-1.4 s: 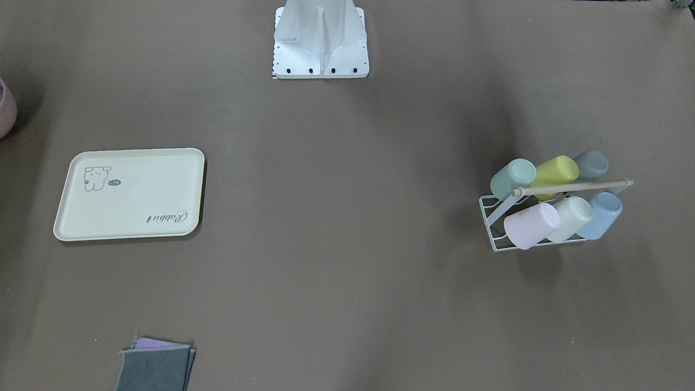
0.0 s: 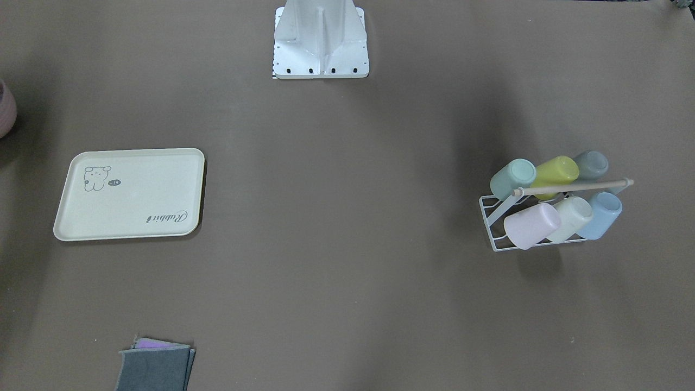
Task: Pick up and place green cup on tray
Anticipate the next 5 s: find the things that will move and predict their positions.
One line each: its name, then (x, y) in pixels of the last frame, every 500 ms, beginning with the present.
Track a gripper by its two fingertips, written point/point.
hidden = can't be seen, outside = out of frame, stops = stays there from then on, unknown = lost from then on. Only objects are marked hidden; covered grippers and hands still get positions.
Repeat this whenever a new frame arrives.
robot's left gripper: outside outside outside (679, 141)/(637, 144) (601, 132)/(559, 134) (525, 127)/(483, 128) (513, 127)/(471, 130) (501, 127)/(461, 133) (514, 126)/(476, 133) (525, 124)/(489, 128) (533, 126)/(498, 128)
robot's right gripper: outside outside (2, 189)/outside (26, 196)/outside (55, 198)/(17, 198) (66, 203)/(31, 204) (67, 203)/(41, 204) (73, 201)/(48, 201) (70, 199)/(50, 199) (70, 198)/(52, 198) (73, 197)/(55, 197)

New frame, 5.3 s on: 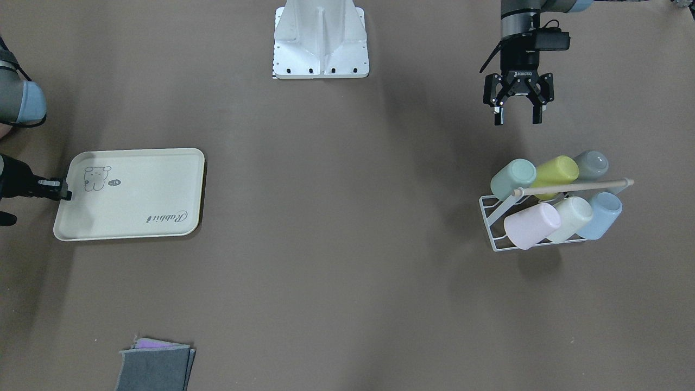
cream rabbit tray: (130, 193) (130, 193) (131, 194) (131, 196) (132, 197) (142, 196) (156, 194) (167, 196) (179, 199) (240, 189) (284, 184)
robot's left gripper: (536, 125)/(500, 126) (537, 116)/(497, 118) (541, 111)/(499, 117) (542, 102)/(523, 117) (532, 106)/(544, 117) (520, 113)/(535, 120) (516, 114)/(536, 119) (498, 116)/(532, 116) (491, 118)/(525, 117) (493, 122)/(528, 121) (492, 137)/(526, 134)
robot's right gripper: (72, 197)/(57, 197) (68, 197)/(62, 197) (67, 197)/(62, 197) (65, 197)/(63, 197) (66, 197)/(64, 197) (74, 196)/(72, 196) (86, 191)/(84, 192) (77, 188)/(75, 188) (101, 194)/(99, 195) (169, 193)/(167, 193) (227, 180)/(225, 180)

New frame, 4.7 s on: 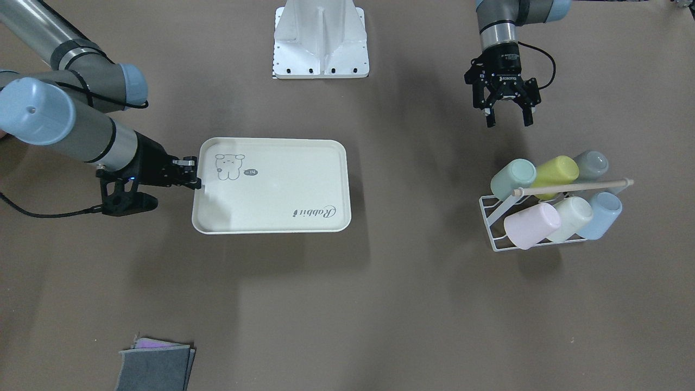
cream rabbit tray: (271, 185) (296, 184) (320, 182) (341, 181) (340, 184) (339, 188) stops
robot's left gripper: (493, 128)/(528, 127) (490, 144)/(524, 140) (494, 155)/(529, 149) (495, 165)/(530, 157) (484, 169)/(518, 162) (492, 173)/(526, 165) (499, 178)/(534, 169) (498, 179)/(533, 170) (497, 181)/(532, 172) (501, 185)/(535, 175) (490, 193)/(524, 183)
robot's right gripper: (201, 187)/(199, 187) (248, 180)/(246, 180) (272, 182)/(270, 183) (274, 187)/(273, 188) (276, 189)/(265, 191) (268, 196)/(235, 202) (199, 212)/(164, 216) (131, 211)/(90, 217) (87, 189)/(44, 193) (37, 166)/outside outside

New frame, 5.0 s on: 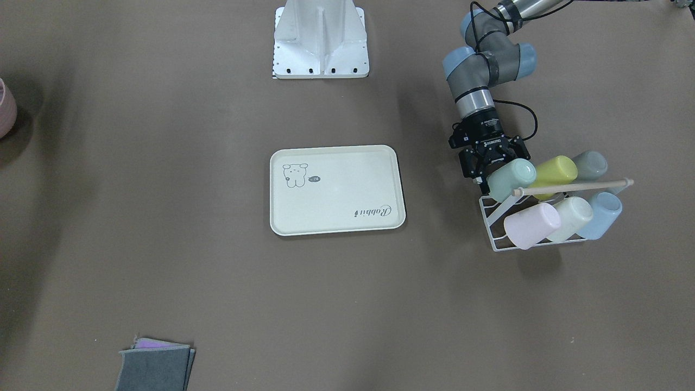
mint green cup: (510, 179) (511, 179) (513, 179) (514, 179) (516, 178) (518, 176) (519, 174) (521, 171) (524, 162) (523, 153) (518, 147)
robot's left gripper: (489, 193)/(524, 184) (487, 196)/(521, 187) (495, 196)/(529, 187) (503, 196)/(536, 187) (502, 197)/(536, 187) (502, 198)/(535, 188) (504, 198)/(533, 189) (504, 189)/(535, 182) (508, 181)/(540, 174) (512, 172)/(545, 165) (511, 164)/(544, 159)

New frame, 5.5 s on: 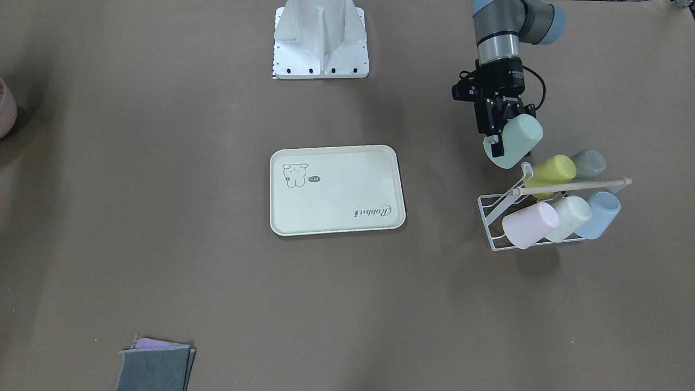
mint green cup: (513, 141) (487, 147) (468, 149) (449, 147) (435, 150) (422, 154) (410, 156) (401, 156) (400, 157) (404, 158) (407, 158)
robot's left gripper: (500, 157)/(525, 157) (480, 161)/(490, 165) (463, 164)/(458, 168) (454, 162)/(439, 164) (423, 158)/(412, 160) (411, 162)/(401, 164) (407, 173)/(398, 174) (396, 172)/(386, 174) (394, 170)/(382, 171) (402, 171)/(388, 174) (413, 171)/(392, 174)

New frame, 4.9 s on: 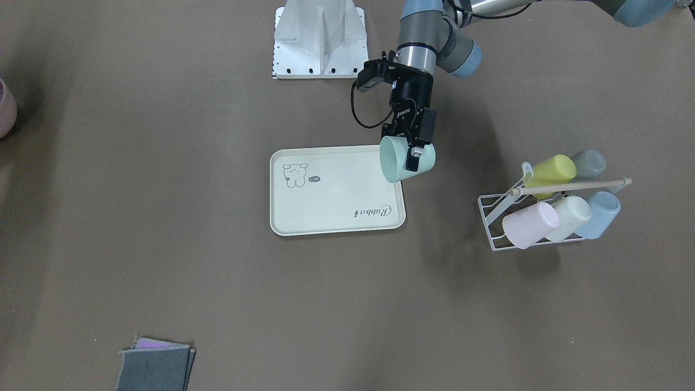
mint green cup: (407, 159) (406, 158) (405, 157) (401, 160) (396, 166) (396, 174) (396, 182) (389, 185) (381, 188) (373, 191) (363, 196)
robot's left gripper: (410, 171)/(391, 175) (419, 170)/(393, 174) (426, 171)/(393, 174) (423, 172)/(387, 174) (413, 180)/(382, 181) (412, 198)/(383, 199) (410, 197)/(380, 195) (418, 193)/(388, 191) (412, 195)/(383, 194) (385, 205)/(356, 204) (374, 210)/(344, 210)

